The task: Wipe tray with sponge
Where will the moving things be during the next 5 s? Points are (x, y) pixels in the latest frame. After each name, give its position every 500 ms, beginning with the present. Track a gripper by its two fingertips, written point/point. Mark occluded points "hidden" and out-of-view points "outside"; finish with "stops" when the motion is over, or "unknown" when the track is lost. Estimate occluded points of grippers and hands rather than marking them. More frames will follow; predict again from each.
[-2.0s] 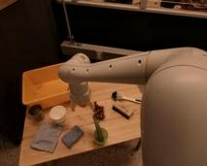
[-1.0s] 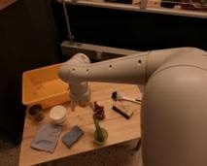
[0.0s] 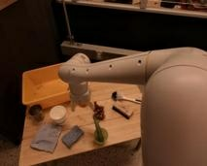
robot's right gripper: (72, 109)/(92, 107) (67, 106)/(87, 105) (55, 105)/(75, 105) (55, 106)/(74, 107) (54, 106)/(73, 107) (56, 108)/(75, 109) (56, 107)/(75, 108) (55, 107)/(75, 108) (55, 107)/(75, 108) (53, 109)/(74, 106) (55, 109)/(76, 103)

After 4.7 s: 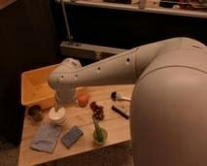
robot's right gripper: (55, 109)/(75, 104) (54, 110)/(74, 102) (57, 107)/(71, 92) (58, 106)/(68, 89) (69, 115)/(67, 95) (71, 117)/(65, 96) (66, 124)/(53, 104) (62, 128)/(48, 108) (59, 138)/(44, 122) (65, 137)/(51, 123) (68, 141)/(54, 128)

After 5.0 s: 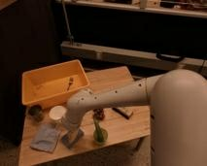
blue-gray sponge: (73, 137) (73, 137) (72, 136) (69, 136) (72, 134) (80, 121) (78, 103) (67, 85) (52, 79) (45, 81) (44, 85)
robot's right gripper: (68, 141)/(54, 128) (72, 146)/(58, 133) (70, 144)/(61, 136) (63, 141)/(60, 139) (71, 137)/(68, 134) (82, 126)/(79, 123) (84, 107)/(82, 103) (71, 89)/(69, 85) (50, 80)/(48, 76) (44, 85)/(42, 81) (44, 88)/(42, 84)

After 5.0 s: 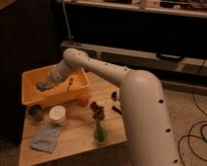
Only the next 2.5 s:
blue-gray sponge: (44, 85) (43, 85) (50, 82) (58, 75) (54, 70) (43, 70)
robot's right gripper: (44, 88)/(42, 84) (44, 88)/(42, 84) (50, 85)/(49, 82) (58, 78)/(57, 75) (54, 73)/(52, 70) (44, 72)/(42, 70)

